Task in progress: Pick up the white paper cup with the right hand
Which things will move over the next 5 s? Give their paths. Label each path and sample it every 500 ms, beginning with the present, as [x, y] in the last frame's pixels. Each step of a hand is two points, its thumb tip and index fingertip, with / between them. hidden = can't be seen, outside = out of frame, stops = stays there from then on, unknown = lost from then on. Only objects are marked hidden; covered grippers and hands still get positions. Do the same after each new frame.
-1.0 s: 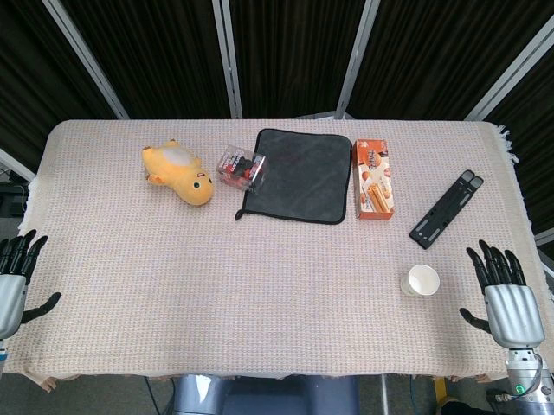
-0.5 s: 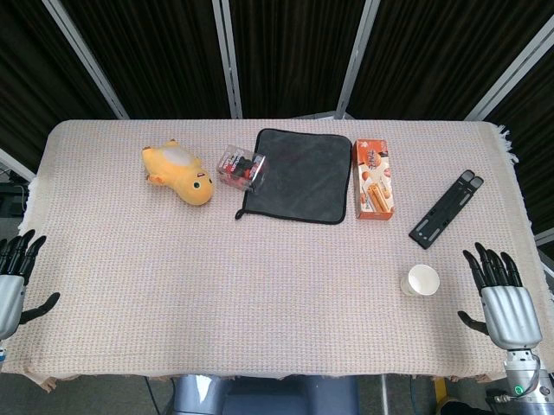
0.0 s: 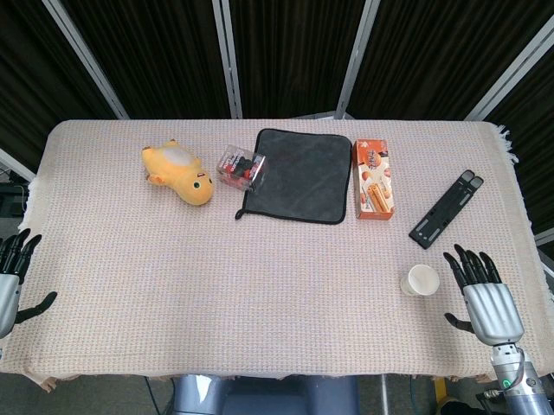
white paper cup: [420, 281] [420, 281] [420, 281] [416, 284] [403, 279] [388, 279] [401, 279] [410, 270] [410, 268] [410, 268] [400, 268]
left robot hand: [55, 293]/[41, 235] [58, 294]/[45, 236] [61, 294]/[49, 236] [63, 294]/[51, 236] [63, 294]/[51, 236] [62, 293]/[51, 235] [65, 294]/[54, 237] stops
right robot hand: [446, 315]/[445, 253] [429, 307]/[424, 250] [425, 305]/[420, 257] [421, 301]/[419, 267] [407, 294]/[406, 265] [390, 292]/[390, 265] [404, 291]/[406, 266] [415, 291]/[423, 244] [399, 289]/[399, 250] [400, 283]/[401, 254] [389, 281]/[392, 256]

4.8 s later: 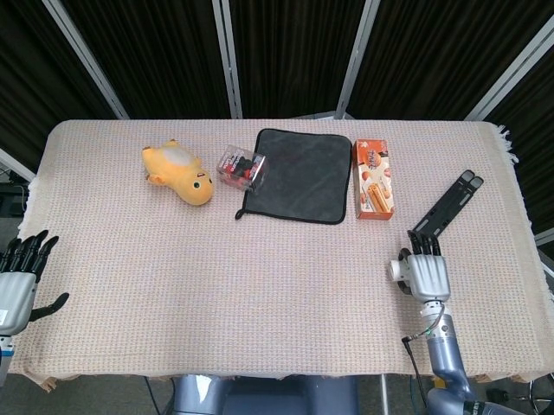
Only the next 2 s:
white paper cup: [411, 271] [384, 265] [377, 269] [381, 272] [396, 269]
right robot hand: [399, 283]/[401, 258] [375, 278]/[378, 252] [366, 280]/[372, 257] [371, 284]/[377, 259] [386, 287]/[397, 245]

